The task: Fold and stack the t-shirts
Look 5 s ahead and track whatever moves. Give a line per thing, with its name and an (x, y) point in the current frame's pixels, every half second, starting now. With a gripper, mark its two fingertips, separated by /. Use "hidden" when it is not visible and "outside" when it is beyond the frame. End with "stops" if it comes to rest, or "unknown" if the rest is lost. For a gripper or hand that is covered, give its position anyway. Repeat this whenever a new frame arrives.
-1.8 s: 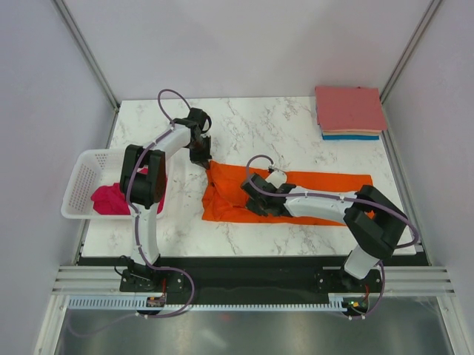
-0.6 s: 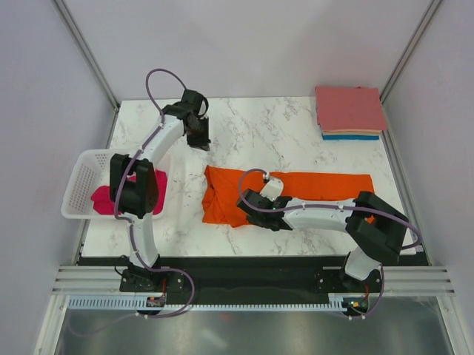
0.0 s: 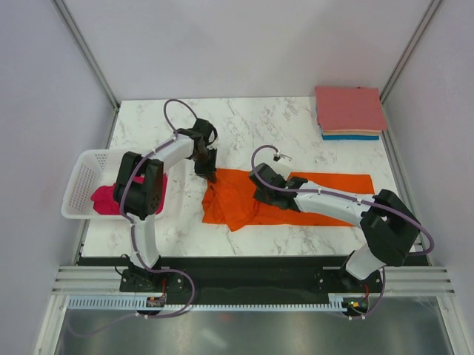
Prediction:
robot's left gripper: (215, 181)/(215, 181) (225, 190)/(228, 190) (228, 227)/(233, 229) (229, 233)/(235, 235) (230, 233)/(235, 235) (231, 232)/(231, 232) (230, 226)/(230, 226) (229, 228)/(233, 228) (232, 228)/(232, 228) (231, 220)/(231, 220) (222, 198)/(222, 198)
robot's right gripper: (257, 193)/(262, 195) (258, 192)/(264, 194) (263, 201)/(263, 201) (267, 206)/(267, 206) (268, 207)/(268, 207) (269, 207)/(269, 207) (267, 202)/(267, 202) (267, 203)/(267, 203) (267, 203)/(267, 203) (267, 198)/(267, 198) (264, 186)/(264, 186)

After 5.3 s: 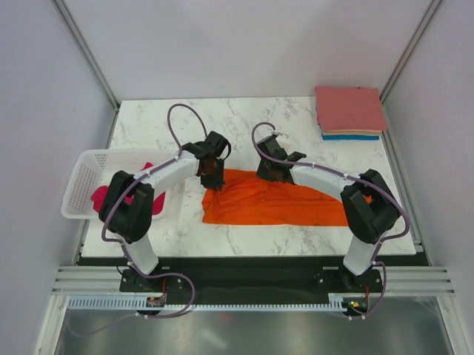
orange t-shirt: (285, 197) (285, 197) (285, 197) (285, 197) (285, 197) (285, 197) (286, 197) (287, 197) (287, 195) (283, 185) (280, 176)
robot's left gripper: (218, 189)/(221, 189) (231, 192)/(235, 193) (221, 195)/(225, 195) (225, 186)/(229, 186) (219, 186)/(223, 186) (214, 162)/(215, 162) (206, 170)/(207, 170) (205, 168)/(206, 168) (214, 171)/(214, 171) (215, 163)/(215, 163) (225, 126)/(225, 126)
robot's right gripper: (260, 174)/(262, 175) (263, 181)/(265, 182) (262, 192)/(263, 193) (261, 188)/(262, 188) (260, 184)/(262, 185) (269, 174)/(271, 175) (300, 183)/(302, 183) (302, 181)/(304, 181) (301, 177)/(303, 178) (302, 166)/(304, 168) (307, 151)/(309, 152)

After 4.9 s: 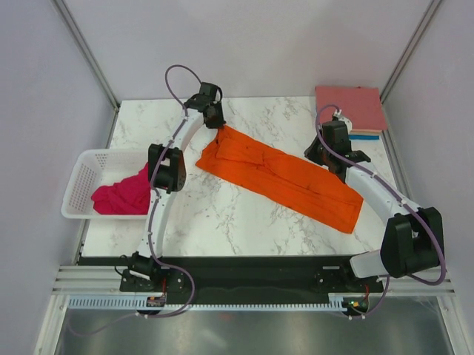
orange t-shirt: (280, 176) (280, 176) (280, 176) (280, 171) (281, 166) (281, 165) (280, 166) (263, 179) (256, 186) (256, 185) (258, 180)
robot's left gripper: (224, 127)/(224, 127) (231, 140)/(231, 140) (224, 165)/(224, 165) (230, 136)/(230, 136) (257, 134)/(257, 134) (292, 182)/(292, 182) (284, 193)/(284, 193) (244, 209)/(244, 209) (236, 156)/(236, 156) (245, 143)/(246, 143) (254, 135)/(255, 134)
robot's right gripper: (306, 152)/(309, 153) (307, 160)/(310, 161) (307, 162)/(310, 163) (311, 161)/(314, 162) (317, 161)/(320, 162) (321, 163)/(324, 164) (318, 163)/(322, 165) (311, 175)/(315, 177) (307, 172)/(311, 174) (304, 168)/(308, 170) (301, 165)/(305, 167)

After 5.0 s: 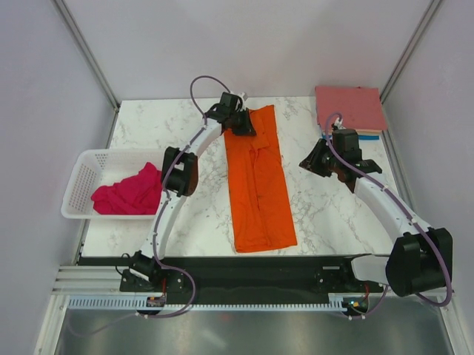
robot's left gripper: (254, 135)/(255, 134) (245, 149)/(246, 149) (242, 227)/(243, 227) (237, 243)/(238, 243) (235, 239)/(237, 239) (232, 209)/(233, 209) (231, 193)/(231, 193) (221, 214)/(225, 214) (218, 239)/(223, 239) (220, 243)/(224, 243) (222, 243)/(226, 242)
robot's right gripper: (301, 165)/(305, 167) (296, 181)/(300, 183) (284, 215)/(287, 216) (287, 229)/(290, 229) (291, 230)/(294, 231) (291, 225)/(294, 226) (290, 221)/(294, 221) (285, 231)/(292, 233) (277, 239)/(283, 240) (279, 242)/(279, 242) (280, 242)/(283, 243)

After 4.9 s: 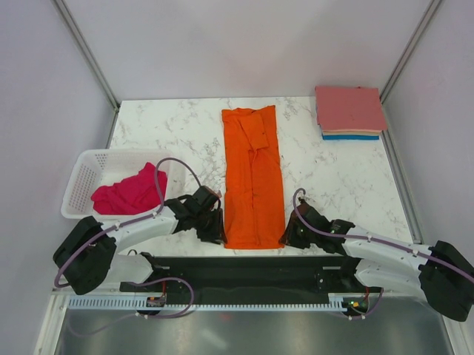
orange t-shirt: (253, 177) (253, 179) (255, 180) (254, 176) (253, 165) (253, 156) (253, 152) stops
robot's left gripper: (221, 242)/(226, 241) (224, 247)/(224, 247) (227, 249)/(227, 249) (233, 237)/(233, 237) (232, 194)/(232, 194) (233, 162)/(233, 162) (229, 147)/(229, 147) (225, 141)/(227, 140) (233, 148)/(235, 148) stops
robot's right gripper: (280, 242)/(283, 243) (284, 245)/(284, 245) (289, 247)/(289, 247) (288, 231)/(288, 231) (280, 192)/(280, 192) (278, 162)/(278, 162) (275, 148)/(275, 148) (275, 140)/(278, 140) (274, 150)/(275, 150) (277, 148)/(278, 148) (277, 155)/(281, 156)

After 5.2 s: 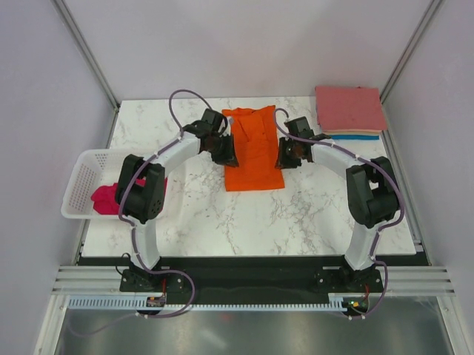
orange t-shirt: (253, 149) (253, 149) (253, 151) (255, 153) (256, 156) (257, 159) (258, 162) (258, 163) (258, 163) (261, 165) (264, 169)
robot's left gripper: (236, 165)/(238, 165) (235, 184)/(237, 184) (232, 179)/(234, 179) (225, 189)/(229, 189) (226, 201)/(231, 200) (231, 203)/(231, 203) (230, 207)/(230, 207) (228, 206)/(232, 205) (230, 208)/(230, 208) (231, 210)/(231, 210) (238, 218)/(238, 218)
robot's right gripper: (276, 167)/(280, 167) (283, 182)/(287, 182) (282, 184)/(285, 184) (286, 189)/(286, 189) (287, 191)/(287, 191) (291, 195)/(291, 195) (290, 202)/(295, 203) (288, 207)/(293, 208) (288, 206)/(292, 207) (292, 208)/(292, 208) (299, 210)/(299, 210)

